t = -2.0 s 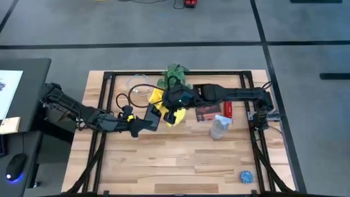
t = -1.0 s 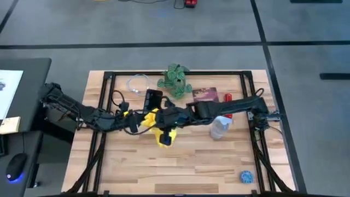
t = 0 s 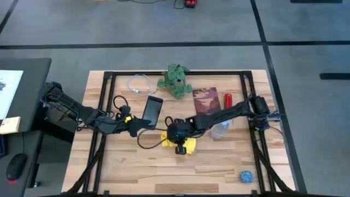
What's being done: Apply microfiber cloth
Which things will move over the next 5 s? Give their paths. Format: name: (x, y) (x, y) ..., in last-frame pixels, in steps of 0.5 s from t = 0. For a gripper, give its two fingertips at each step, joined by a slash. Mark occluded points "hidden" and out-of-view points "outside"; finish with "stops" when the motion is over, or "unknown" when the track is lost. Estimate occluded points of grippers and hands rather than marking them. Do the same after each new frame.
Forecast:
black smartphone: (151, 113) (152, 114) (152, 115) (152, 115) (155, 118) (162, 123) (168, 129) stops
left gripper: (151, 121)/(150, 124) (151, 123)/(150, 125) (151, 123)/(150, 126) (151, 124)/(150, 126) (151, 122)/(151, 125) (151, 118)/(151, 123) (151, 115)/(151, 121) (159, 117)/(159, 126) (167, 121)/(167, 127) (171, 123)/(172, 127) (171, 124)/(172, 126)
right gripper: (167, 135)/(167, 139) (168, 129)/(169, 137) (167, 119)/(167, 129) (162, 108)/(163, 118) (162, 106)/(163, 115) (164, 111)/(166, 117) (167, 116)/(169, 120) stops

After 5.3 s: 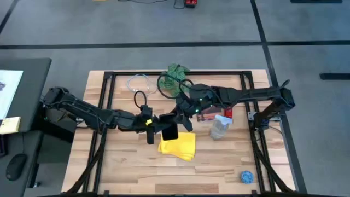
black smartphone: (169, 127) (156, 123) (140, 112) (142, 110) (144, 109) (146, 107) (149, 108) (149, 109) (150, 111) (151, 117) (152, 121)
yellow microfiber cloth: (177, 145) (177, 145) (177, 145) (174, 134) (171, 124) (166, 116) (159, 118) (161, 123) (168, 121) (162, 116) (160, 117)
left gripper: (171, 124)/(172, 126) (160, 120)/(159, 122) (141, 108)/(141, 111) (143, 106)/(143, 110) (145, 105)/(144, 108) (147, 104)/(147, 108) (150, 106)/(150, 110) (151, 107)/(150, 110) (151, 108)/(150, 111) (152, 115)/(151, 118) (152, 119)/(151, 121)
right gripper: (168, 114)/(171, 119) (168, 119)/(170, 128) (164, 137)/(165, 147) (163, 128)/(164, 135) (162, 118)/(162, 123) (159, 112)/(159, 114) (152, 114)/(152, 117) (154, 119)/(154, 122) (159, 113)/(159, 116) (154, 109)/(154, 112) (152, 110)/(152, 113)

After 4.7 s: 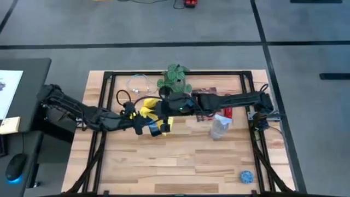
yellow microfiber cloth: (156, 115) (162, 118) (157, 118) (179, 127) (177, 134) (178, 137) (178, 140) (178, 144) (170, 136) (165, 131) (170, 129)
left gripper: (153, 120)/(152, 123) (151, 118)/(150, 120) (151, 119)/(150, 121) (151, 113)/(151, 116) (151, 111)/(151, 114) (152, 112)/(151, 114) (152, 112)/(151, 115) (152, 113)/(151, 115) (152, 112)/(151, 114) (151, 112)/(151, 115) (154, 118)/(154, 120)
right gripper: (149, 109)/(149, 112) (154, 111)/(154, 113) (150, 111)/(150, 113) (160, 118)/(160, 120) (165, 126)/(166, 129) (164, 131)/(165, 133) (164, 135)/(165, 138) (164, 139)/(165, 142) (156, 130)/(157, 133) (152, 124)/(153, 127) (159, 122)/(160, 125)

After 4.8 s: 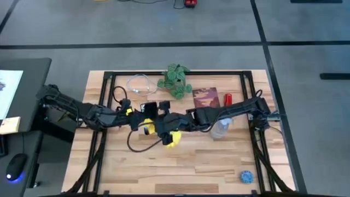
black smartphone: (150, 118) (157, 127) (164, 136) (169, 144) (165, 145) (162, 138) (163, 130) (161, 117) (161, 113) (160, 116) (158, 120)
yellow microfiber cloth: (164, 130) (179, 128) (194, 125) (206, 123) (203, 120) (199, 114) (196, 119) (175, 126) (168, 126) (174, 133) (181, 143)
left gripper: (151, 114)/(151, 117) (159, 123)/(158, 126) (166, 133)/(165, 135) (172, 141)/(170, 143) (168, 141)/(166, 143) (165, 134)/(164, 136) (166, 127)/(165, 129) (164, 114)/(163, 117) (163, 110)/(162, 113) (162, 112)/(161, 115) (160, 116)/(159, 119)
right gripper: (153, 124)/(153, 126) (170, 120)/(170, 123) (187, 116)/(186, 119) (200, 113)/(199, 116) (196, 109)/(196, 112) (191, 103)/(191, 106) (186, 108)/(186, 111) (166, 120)/(166, 123) (159, 126)/(160, 128) (163, 132)/(164, 135) (170, 139)/(171, 142)

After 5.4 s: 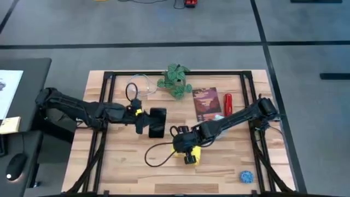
black smartphone: (157, 123) (159, 130) (162, 137) (164, 135) (163, 129) (160, 129) stops
yellow microfiber cloth: (186, 151) (199, 157) (211, 164) (219, 164) (221, 163) (216, 166) stops
clear spray bottle: (220, 127) (220, 127) (220, 127) (220, 127) (220, 127) (220, 127) (220, 127) (220, 127) (220, 127) (220, 127) (215, 121)
left gripper: (159, 119)/(158, 122) (162, 126)/(161, 129) (165, 133)/(163, 136) (166, 131)/(165, 133) (164, 124)/(162, 126) (157, 123)/(155, 125) (150, 124)/(148, 127) (144, 127)/(143, 131) (141, 125)/(140, 128) (141, 121)/(140, 123) (143, 111)/(142, 112)
right gripper: (174, 144)/(176, 148) (186, 151)/(188, 154) (198, 158)/(200, 161) (208, 161)/(209, 164) (209, 161)/(212, 167) (201, 160)/(205, 170) (203, 153)/(206, 165) (217, 138)/(218, 151) (222, 132)/(224, 142) (221, 136)/(224, 144) (213, 128)/(214, 134)

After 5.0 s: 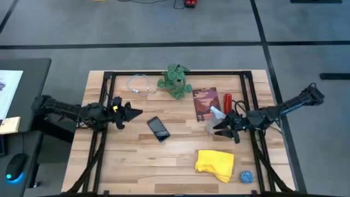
clear spray bottle: (215, 121) (212, 115) (211, 110) stops
maroon illustrated book: (207, 104) (207, 101) (206, 97) stops
left gripper: (143, 111)/(142, 112) (136, 111)/(135, 112) (132, 113)/(131, 115) (133, 116)/(132, 117) (133, 120)/(132, 122) (130, 122)/(129, 124) (130, 122)/(129, 124) (130, 122)/(129, 124) (131, 121)/(130, 122) (134, 116)/(133, 118) (134, 117)/(133, 119)
right gripper: (213, 128)/(214, 134) (210, 120)/(211, 125) (210, 111)/(210, 114) (211, 110)/(212, 114) (213, 114)/(214, 118) (221, 104)/(219, 108) (220, 106)/(219, 111) (219, 112)/(219, 117) stops

